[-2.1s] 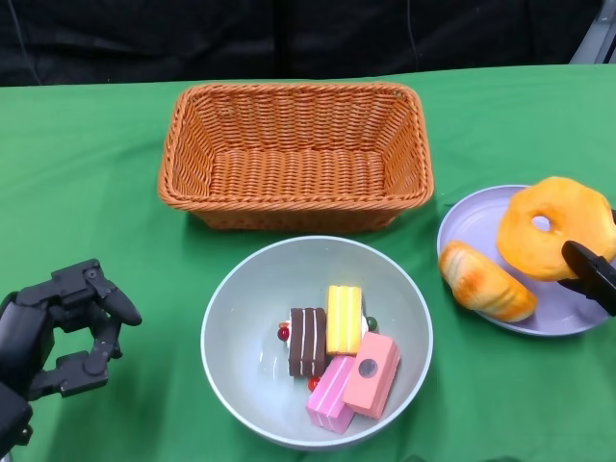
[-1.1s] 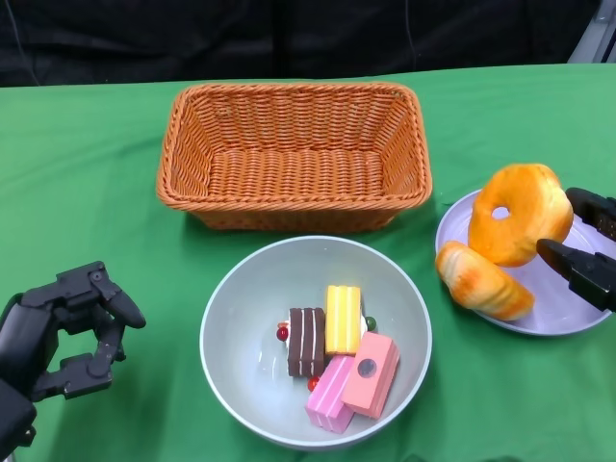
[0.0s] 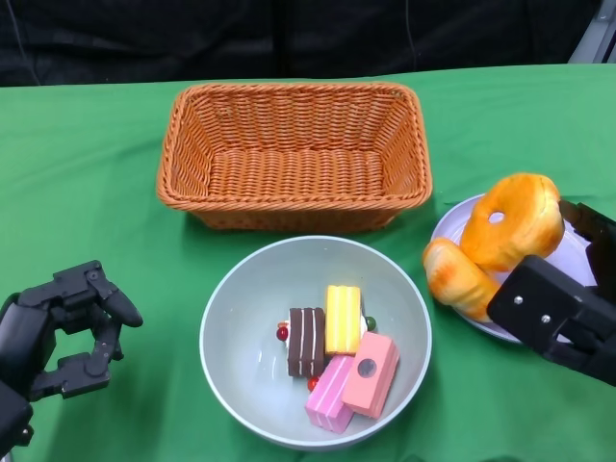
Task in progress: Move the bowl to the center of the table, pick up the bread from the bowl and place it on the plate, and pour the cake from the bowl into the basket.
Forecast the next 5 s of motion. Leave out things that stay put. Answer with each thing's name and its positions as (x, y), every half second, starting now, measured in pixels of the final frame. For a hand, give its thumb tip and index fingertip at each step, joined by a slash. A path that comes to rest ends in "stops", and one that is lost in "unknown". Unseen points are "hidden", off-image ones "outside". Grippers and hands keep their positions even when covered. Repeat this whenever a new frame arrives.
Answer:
pale blue-gray bowl: (317, 343) (317, 343) (317, 343) (317, 343) (317, 343) (317, 343) (318, 342) (321, 338) (317, 332) (313, 327) (332, 245)
ring-shaped bread: (512, 222) (520, 225) (546, 260) stops
yellow striped cake: (346, 320) (346, 320) (346, 320) (346, 320) (346, 320) (346, 320) (347, 320) (348, 317) (348, 311) (347, 306) hidden
magenta-pink striped cake: (333, 394) (333, 394) (333, 394) (333, 394) (333, 394) (333, 394) (333, 393) (335, 390) (336, 384) (337, 378) hidden
salmon-pink cake: (372, 374) (372, 374) (372, 374) (372, 374) (372, 374) (372, 374) (372, 374) (377, 370) (379, 360) (381, 350) hidden
left black robot hand: (119, 356)/(140, 323) (119, 356)/(140, 323) (119, 356)/(140, 323) (119, 355)/(139, 323) (128, 363)/(155, 320) (174, 418)/(229, 330) (204, 430)/(271, 367) (231, 420)/(286, 390) (239, 423)/(280, 403) (247, 426)/(274, 415) (275, 340)/(286, 299)
right black robot hand: (535, 262)/(560, 204) (545, 260)/(568, 199) (553, 269)/(590, 184) (529, 275)/(556, 234) (501, 316)/(519, 254) (509, 355)/(519, 303) (509, 356)/(523, 300) (505, 357)/(521, 299) (503, 355)/(519, 298) (500, 353)/(516, 297) (496, 359)/(509, 303)

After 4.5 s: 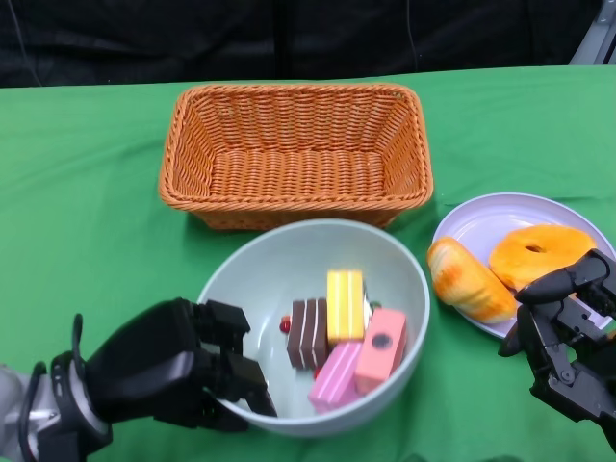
pale blue-gray bowl: (313, 327) (332, 245) (352, 162) (377, 87) (387, 65) (371, 33) (369, 36) (359, 34) (354, 33) (350, 33) (362, 52)
brown chocolate cake: (306, 333) hidden hidden hidden hidden hidden hidden hidden hidden hidden (248, 161)
yellow striped cake: (347, 306) hidden hidden hidden hidden hidden (299, 179) stops
magenta-pink striped cake: (337, 378) hidden hidden hidden hidden hidden (347, 134) (360, 151) (363, 155) stops
salmon-pink cake: (381, 350) hidden hidden hidden hidden hidden hidden hidden hidden hidden (234, 189)
left black robot hand: (247, 426)/(274, 415) (275, 340)/(286, 299) (302, 253)/(297, 184) (337, 170)/(320, 75) (368, 135)/(341, 46) (358, 44)/(310, 10) (333, 15)/(296, 22) (310, 6)/(286, 24) (323, 22)/(290, 19) (346, 42)/(298, 13) (356, 112)/(322, 26)
right black robot hand: (500, 353)/(516, 297) (496, 359)/(509, 303) (492, 365)/(501, 309) (485, 373)/(494, 317) (482, 376)/(488, 320) (479, 382)/(483, 324) (479, 382)/(482, 325) (478, 383)/(485, 328) stops

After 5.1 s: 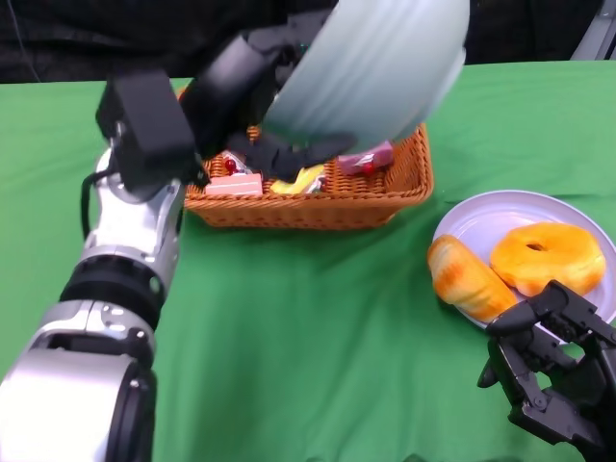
pale blue-gray bowl: (369, 62) (339, 114) (308, 188) (284, 267) (265, 330) (264, 328) (254, 324) (261, 325) (269, 327) stops
left black robot hand: (355, 141)/(332, 35) (303, 224)/(314, 146) (258, 296)/(273, 255) (228, 362)/(235, 341) (200, 418)/(210, 395) (181, 438)/(242, 320) (180, 371)/(239, 277) (181, 314)/(204, 317) (185, 320)/(193, 359) (191, 326)/(193, 364) (195, 326)/(192, 363)
right black robot hand: (479, 385)/(487, 330) (478, 386)/(485, 331) (478, 385)/(485, 331) (478, 385)/(485, 330) (478, 384)/(486, 330) (478, 385)/(485, 332) (477, 387)/(483, 332) (470, 393)/(473, 340) (462, 403)/(460, 353) (455, 412)/(450, 365) (453, 419)/(445, 374)

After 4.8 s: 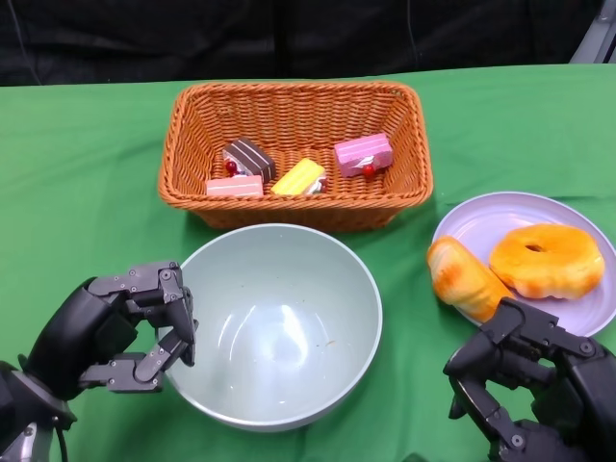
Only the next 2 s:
pale blue-gray bowl: (269, 327) (269, 327) (269, 327) (263, 324) (256, 321)
left black robot hand: (192, 325)/(191, 364) (198, 326)/(194, 363) (198, 345)/(192, 381) (196, 354)/(190, 390) (193, 364)/(188, 399)
right black robot hand: (451, 417)/(445, 372) (454, 424)/(447, 377) (448, 444)/(441, 395) (448, 452)/(440, 406) (449, 460)/(440, 418)

